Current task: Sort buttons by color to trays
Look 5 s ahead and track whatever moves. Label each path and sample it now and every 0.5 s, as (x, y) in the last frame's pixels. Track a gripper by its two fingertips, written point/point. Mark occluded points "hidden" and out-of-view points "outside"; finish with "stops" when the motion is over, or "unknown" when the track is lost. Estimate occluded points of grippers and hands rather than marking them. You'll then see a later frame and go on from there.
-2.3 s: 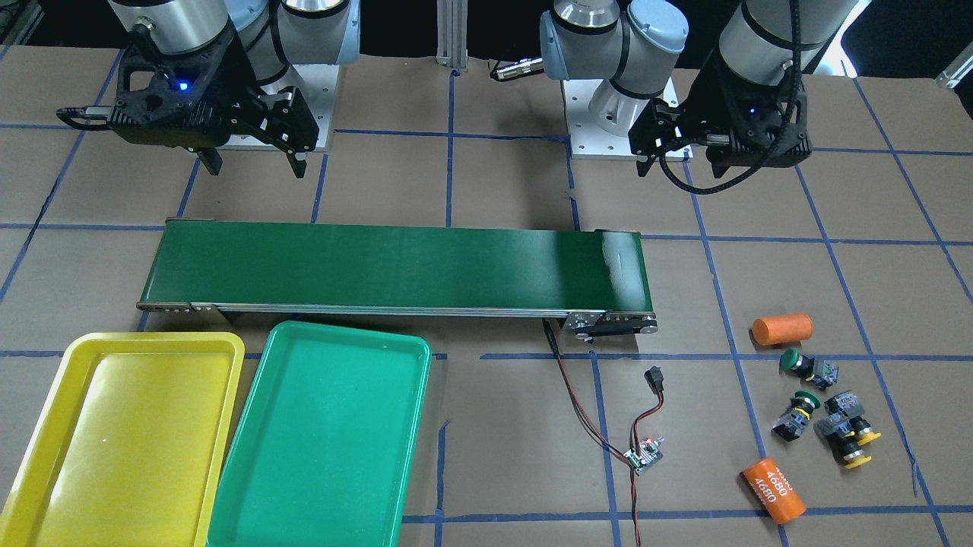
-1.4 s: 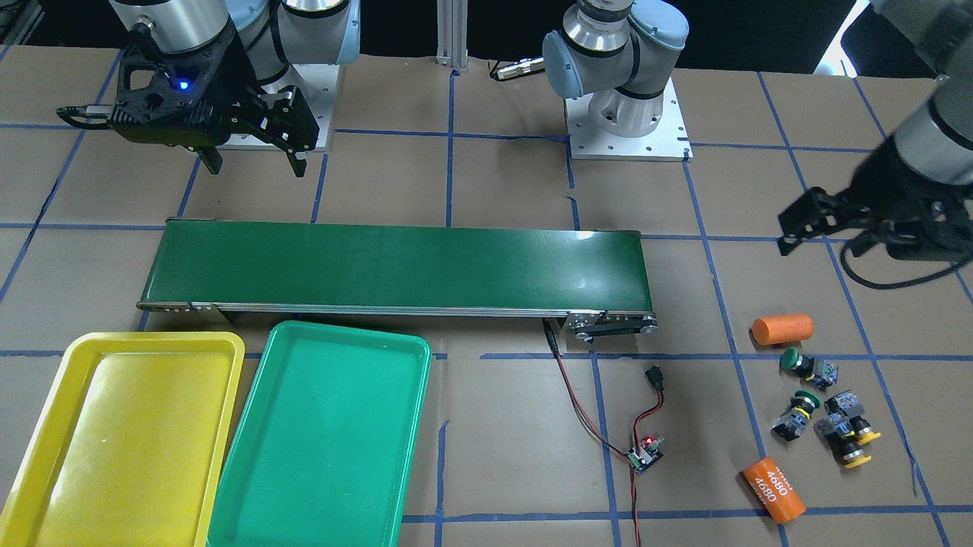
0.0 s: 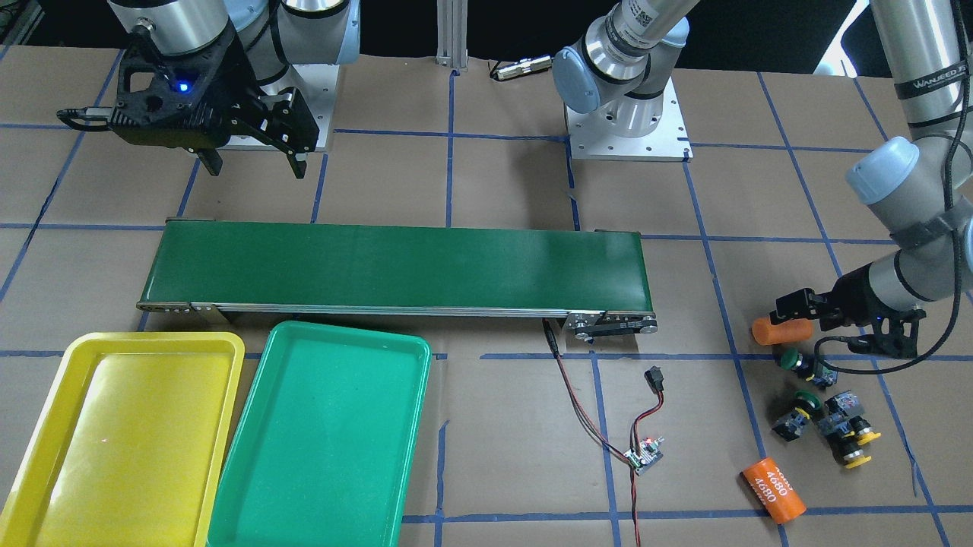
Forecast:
plain orange cylinder: (781, 328) (767, 318) (752, 309) (713, 297) (652, 283) (606, 272) (594, 266) (583, 259) (572, 258) (562, 259) (552, 260)
robot's left gripper: (817, 327)/(772, 320) (804, 331)/(762, 326) (798, 320)/(754, 317) (699, 276)/(649, 267) (629, 263)/(580, 252) (665, 276)/(610, 268) (712, 282)/(656, 278) (786, 395)/(724, 387) (826, 502)/(765, 473) (810, 516)/(755, 479) (787, 505)/(738, 464)

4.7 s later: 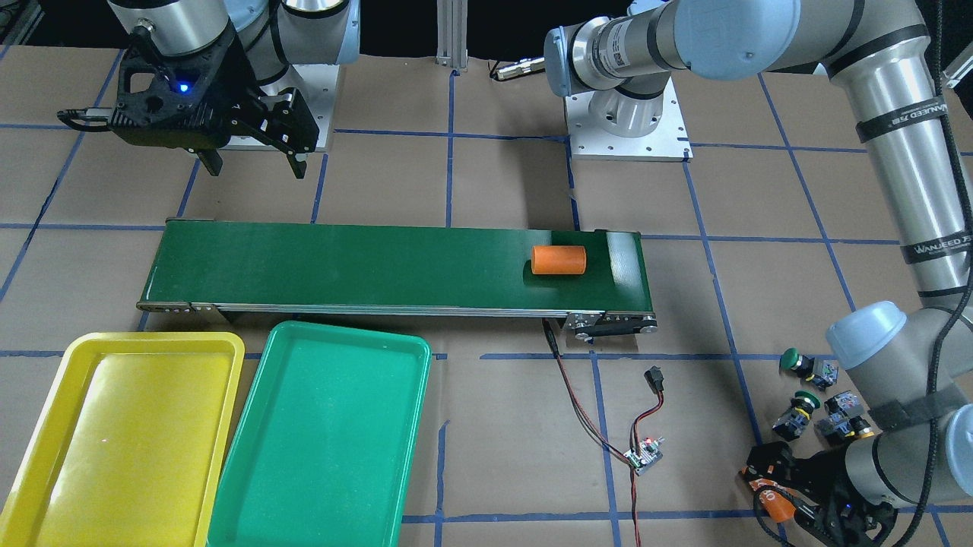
plain orange cylinder: (558, 260) (548, 260) (536, 260) (526, 260) (516, 260) (505, 260) (495, 260) (486, 259) (477, 258) (466, 258) (455, 258)
orange cylinder marked 4680: (771, 495) (775, 486) (783, 472) (785, 461) (771, 444) (750, 425) (724, 398) (673, 338) (622, 278) (600, 264) (588, 269)
robot's left gripper: (805, 515)/(751, 477) (780, 501)/(733, 460) (797, 495)/(745, 460) (817, 474)/(764, 462) (809, 466)/(762, 467) (791, 457)/(765, 461) (730, 391)/(706, 404) (659, 308)/(640, 326) (622, 264)/(606, 286) (611, 249)/(597, 271) (656, 254)/(627, 294)

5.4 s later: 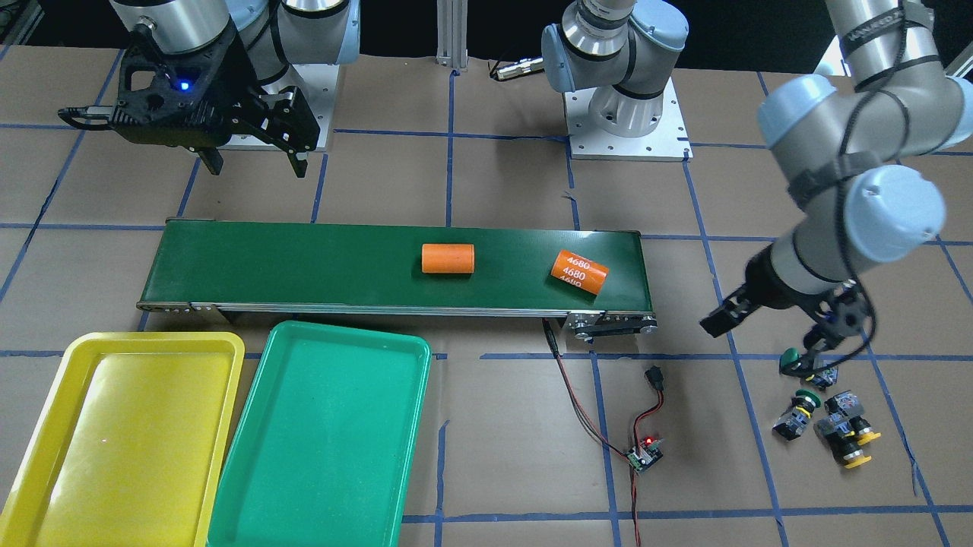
plain orange cylinder: (447, 258) (437, 258) (428, 258) (419, 258) (409, 258) (399, 258) (389, 257) (379, 257) (368, 257) (357, 257) (346, 256)
orange cylinder marked 4680: (579, 272) (568, 273) (559, 273) (549, 273) (540, 272) (530, 271) (521, 270) (512, 268) (503, 266) (494, 264) (484, 263)
green push button: (809, 366) (809, 366) (809, 366) (808, 365) (805, 362) (740, 329) (666, 291) (615, 267) (602, 267) (589, 266) (577, 266)
robot's left gripper: (744, 290)/(705, 324) (859, 364)/(806, 372) (864, 364)/(813, 363) (840, 370)/(794, 375) (833, 366)/(799, 372) (801, 345)/(774, 354) (692, 293)/(667, 309) (633, 252)/(610, 272) (716, 278)/(672, 302) (843, 356)/(791, 364) (852, 400)/(798, 396)

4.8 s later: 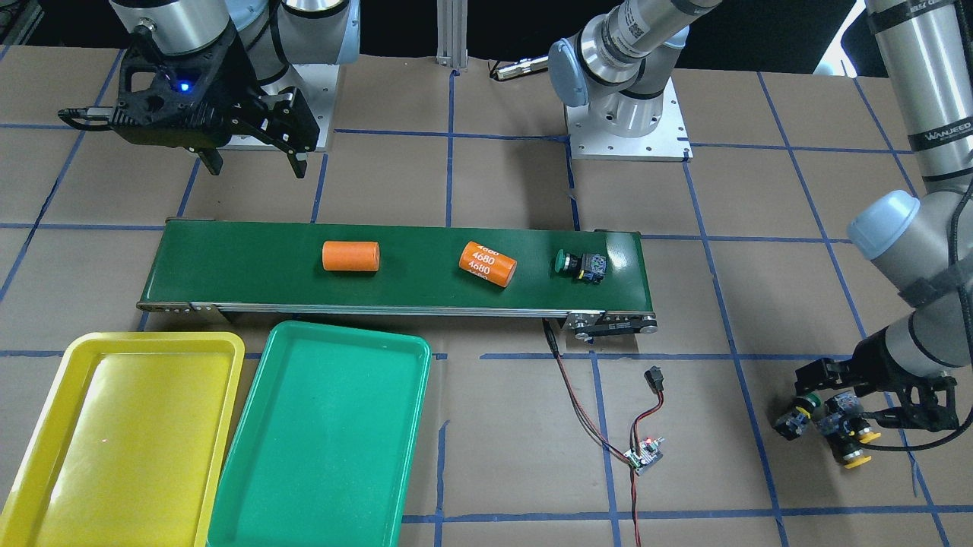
plain orange cylinder: (350, 257) (339, 256) (328, 255) (318, 255) (306, 255) (295, 255) (286, 254) (275, 254) (263, 253) (252, 253) (241, 252)
orange cylinder marked 4680: (488, 263) (478, 262) (468, 261) (456, 261) (445, 261) (435, 261) (426, 261) (414, 260) (403, 260) (393, 260) (382, 260)
green push button: (581, 266) (571, 266) (560, 266) (549, 266) (538, 266) (528, 266) (519, 266) (508, 265) (497, 264) (487, 264) (477, 264)
green push button: (795, 415) (797, 416) (798, 417) (798, 419) (795, 419) (792, 420) (790, 421) (788, 421) (741, 386) (657, 324) (578, 266)
yellow push button: (842, 442) (841, 441) (839, 441) (838, 441) (832, 439) hidden hidden hidden hidden hidden (812, 404)
robot's left gripper: (856, 391)/(802, 390) (840, 405)/(787, 398) (836, 416)/(791, 407) (822, 418)/(779, 408) (806, 414)/(757, 403) (817, 428)/(766, 416) (801, 425)/(755, 414) (788, 426)/(767, 420) (753, 392)/(733, 389) (635, 296)/(615, 295) (594, 263)/(569, 264)

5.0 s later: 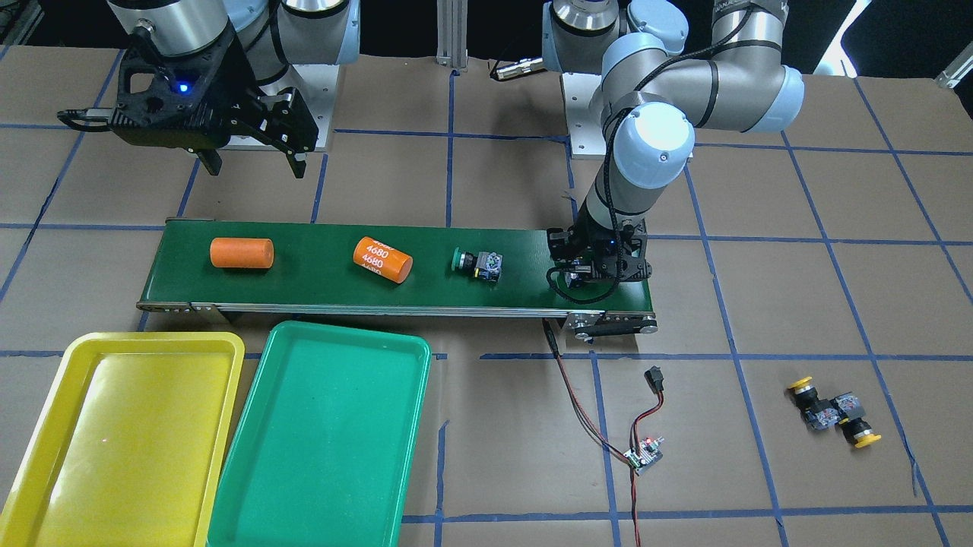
plain orange cylinder: (242, 252) (231, 252) (221, 252) (210, 252) (200, 252) (189, 251) (180, 250) (172, 250) (162, 249) (149, 249) (133, 254)
orange cylinder marked 4680: (383, 260) (373, 259) (363, 259) (353, 258) (343, 258) (332, 258) (323, 258) (315, 257) (306, 257) (296, 257) (285, 256)
green push button: (477, 264) (467, 264) (458, 264) (448, 264) (438, 264) (428, 263) (419, 263) (411, 263) (402, 263) (393, 263) (382, 263)
green push button: (579, 266) (567, 265) (555, 264) (543, 263) (533, 263) (524, 263) (515, 263) (507, 263) (498, 262) (488, 262) (478, 261)
yellow push button: (812, 404) (812, 404) (812, 404) (812, 404) (815, 404) (817, 404) (818, 405) (818, 405) (817, 406) (815, 407) (770, 379)
robot's left gripper: (593, 264)/(570, 264) (685, 285)/(626, 289) (827, 359)/(767, 359) (864, 396)/(812, 400) (845, 393)/(797, 399) (842, 394)/(797, 402) (848, 396)/(812, 405) (848, 391)/(805, 404) (840, 389)/(800, 407) (818, 390)/(792, 402) (821, 396)/(807, 403)
robot's right gripper: (299, 172)/(222, 170) (298, 172)/(222, 170) (299, 172)/(222, 170) (300, 174)/(223, 171) (311, 181)/(239, 177) (304, 202)/(239, 191) (318, 214)/(255, 202) (343, 207)/(280, 211) (334, 189)/(284, 218) (298, 194)/(267, 229) (281, 201)/(260, 238)

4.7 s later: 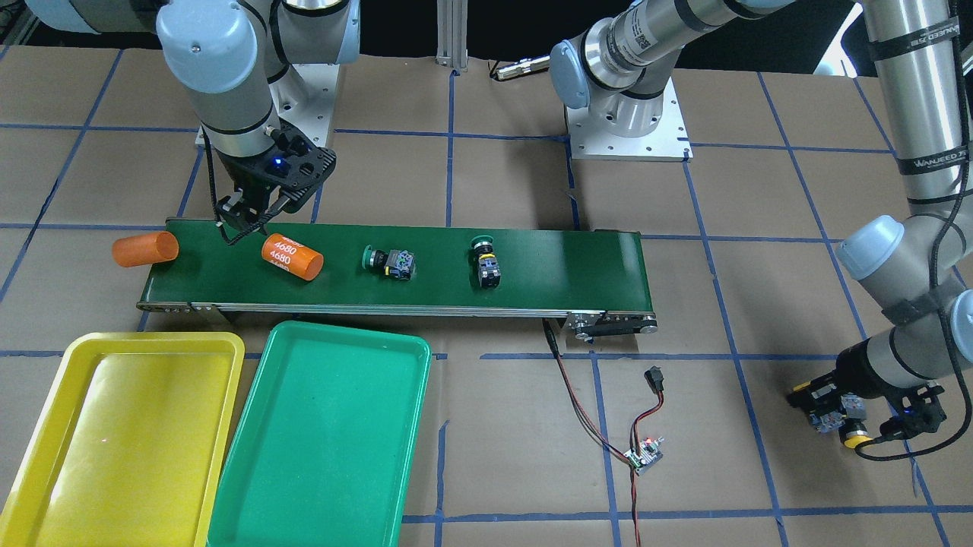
plain orange cylinder: (144, 249) (126, 256) (107, 263) (89, 270) stops
orange cylinder marked 4680: (292, 257) (281, 256) (270, 256) (259, 255) (248, 255) (237, 254) (229, 253) (221, 252) (216, 251) hidden hidden
green push button: (389, 263) (378, 262) (367, 262) (356, 261) (346, 261) (337, 260) (328, 261) (318, 262) (309, 272) (299, 304) (290, 336)
green push button: (485, 261) (474, 261) (464, 260) (453, 260) (444, 260) (435, 260) (426, 260) (416, 260) (406, 260) (396, 259) (386, 259)
yellow push button: (815, 407) (743, 363) (672, 318) (600, 273) (584, 272) (570, 272) (560, 272) (551, 272) (542, 272) (532, 271) (523, 271)
yellow push button: (851, 421) (851, 421) (851, 421) (851, 421) (851, 421) (851, 421) (851, 421) (851, 421) (830, 409) (756, 368) (681, 326)
robot's left gripper: (817, 395)/(800, 403) (813, 388)/(797, 394) (691, 308)/(673, 309) (609, 261)/(590, 258) (612, 272)/(579, 269) (746, 308)/(693, 311) (882, 390)/(825, 386) (891, 414)/(838, 407) (861, 411)/(828, 406) (837, 397)/(814, 395) (713, 322)/(690, 318)
robot's right gripper: (284, 198)/(257, 234) (286, 200)/(266, 240) (296, 200)/(277, 246) (297, 210)/(285, 257) (299, 222)/(286, 264) (299, 227)/(286, 270) (301, 236)/(289, 276) (302, 244)/(292, 274) (300, 250)/(293, 270) (296, 256)/(289, 276) (274, 301)/(267, 323)

